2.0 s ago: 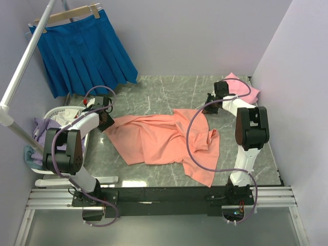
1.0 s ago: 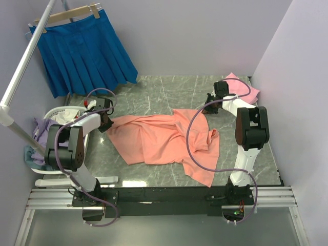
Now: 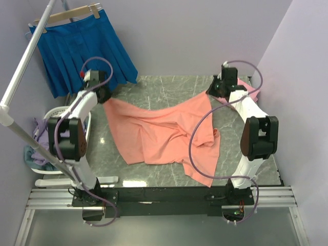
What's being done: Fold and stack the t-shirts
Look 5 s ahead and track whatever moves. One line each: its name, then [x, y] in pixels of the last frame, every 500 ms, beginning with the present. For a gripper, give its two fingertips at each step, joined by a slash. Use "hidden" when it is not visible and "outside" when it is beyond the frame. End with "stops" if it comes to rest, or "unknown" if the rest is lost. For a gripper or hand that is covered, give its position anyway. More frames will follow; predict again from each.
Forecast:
salmon t-shirt: [167, 135] [171, 125] [176, 120] [176, 122] [175, 123] [175, 123] [175, 123] [170, 123] [163, 121] stops
robot's left gripper: [108, 98]/[108, 98] [112, 79]/[112, 79] [118, 101]/[118, 101] [116, 102]/[116, 102] [114, 113]/[114, 113] [106, 113]/[117, 105] [124, 105]/[133, 98] [115, 106]/[125, 100] [112, 104]/[124, 98] [114, 143]/[127, 132] [111, 142]/[121, 129]
robot's right gripper: [207, 92]/[207, 92] [215, 55]/[215, 55] [207, 95]/[207, 95] [215, 95]/[215, 95] [222, 108]/[222, 108] [216, 105]/[226, 110] [200, 100]/[208, 105] [208, 103]/[217, 108] [203, 100]/[213, 104] [187, 114]/[198, 116] [187, 118]/[198, 120]

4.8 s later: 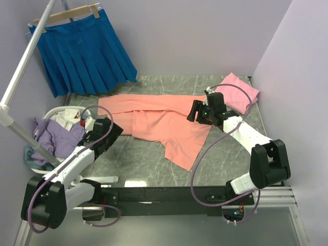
salmon t-shirt: [163, 121] [163, 121] [163, 121] [162, 123] [161, 125] [159, 127] [158, 127] [157, 128] [158, 129] [161, 132] [159, 132]
robot's left gripper: [111, 142]/[121, 129] [112, 141]/[122, 129] [120, 131]/[120, 131] [118, 131]/[118, 131] [107, 144]/[108, 144] [92, 141]/[95, 138] [105, 138]/[107, 136] [109, 124]/[111, 122] [106, 125]/[107, 124] [102, 118]/[103, 117] [101, 114]/[102, 113]
robot's right gripper: [187, 118]/[198, 120] [187, 118]/[198, 121] [185, 125]/[195, 127] [181, 122]/[191, 124] [183, 121]/[193, 124] [187, 127]/[198, 129] [185, 136]/[196, 138] [183, 139]/[194, 142] [184, 137]/[195, 140] [198, 146]/[213, 152] [206, 151]/[221, 157]

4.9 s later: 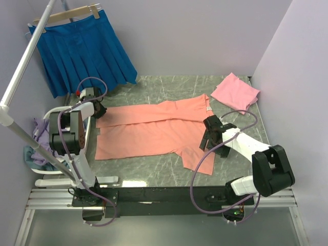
salmon t-shirt: [159, 132] [159, 132] [159, 132] [160, 132] [160, 131] [160, 131] [159, 131] [159, 131] [159, 131] [167, 130] [168, 130]
robot's left gripper: [101, 116]/[103, 114] [102, 114]/[104, 113] [105, 116]/[107, 115] [104, 117]/[105, 115] [101, 114]/[103, 113] [99, 113]/[110, 104] [108, 136]/[120, 127] [110, 135]/[123, 126] [109, 136]/[122, 127] [109, 134]/[122, 126] [105, 139]/[119, 129]
robot's right gripper: [205, 150]/[221, 156] [203, 116]/[219, 123] [187, 99]/[199, 105] [191, 97]/[203, 104] [198, 96]/[210, 104] [203, 92]/[217, 99] [194, 139]/[208, 145] [183, 110]/[195, 116] [180, 107]/[192, 113] [191, 106]/[203, 114] [197, 104]/[211, 110]

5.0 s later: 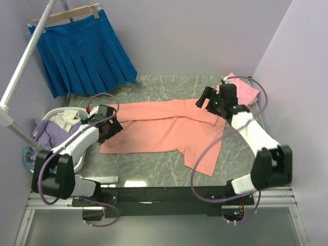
salmon t-shirt: [168, 130] [168, 130] [168, 130] [168, 130] [168, 129] [166, 127] [164, 124] [164, 120] [164, 117] stops
robot's left gripper: [105, 140]/[118, 131] [102, 157]/[115, 144] [103, 155]/[109, 149] [106, 151]/[106, 151] [106, 151]/[106, 151] [105, 148]/[105, 148] [102, 139]/[102, 139] [104, 130]/[104, 130] [107, 128]/[107, 128] [108, 122]/[108, 121] [104, 118]/[107, 116]
robot's right gripper: [197, 104]/[211, 110] [198, 147]/[212, 155] [203, 163]/[214, 173] [205, 169]/[210, 173] [208, 161]/[208, 161] [210, 146]/[210, 146] [210, 130]/[210, 130] [211, 117]/[211, 117] [215, 103]/[215, 103] [216, 108]/[216, 108] [219, 108]/[219, 108]

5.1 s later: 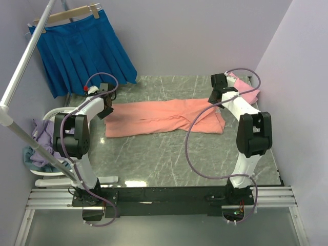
salmon t-shirt: [164, 117] [164, 117] [164, 119] [165, 128] [168, 139] [165, 141] [165, 141] [165, 140] [166, 137] stops
robot's left gripper: [102, 117]/[106, 115] [118, 110]/[125, 106] [125, 116]/[128, 115] [139, 143]/[141, 142] [147, 165]/[151, 164] [156, 100]/[163, 98] [181, 106]/[187, 106] [178, 107]/[183, 106] [155, 93]/[160, 91] [154, 89]/[162, 86] [155, 124]/[164, 122]
robot's right gripper: [214, 102]/[221, 105] [202, 100]/[213, 105] [193, 107]/[205, 113] [184, 99]/[197, 104] [172, 100]/[184, 103] [188, 99]/[203, 103] [167, 135]/[180, 136] [156, 153]/[169, 153] [163, 148]/[178, 147] [171, 129]/[187, 129] [185, 118]/[200, 123]

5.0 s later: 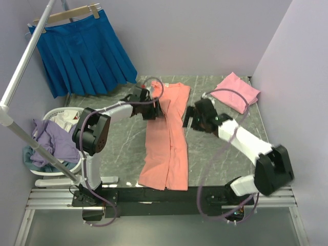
robot's left gripper: [155, 118]/[164, 116] [156, 139]/[165, 138] [154, 143]/[163, 142] [158, 140]/[167, 138] [142, 131]/[153, 129] [157, 83]/[166, 81] [168, 101]/[176, 99] [165, 93]/[174, 90] [157, 90]/[167, 87] [147, 99]/[160, 95] [152, 137]/[164, 134]
robot's right gripper: [184, 125]/[200, 129] [168, 92]/[181, 96] [173, 92]/[186, 97] [179, 88]/[191, 93] [177, 97]/[190, 101] [162, 141]/[175, 141] [155, 154]/[167, 153] [154, 162]/[167, 161] [154, 156]/[169, 151] [165, 111]/[180, 112] [160, 110]/[174, 111]

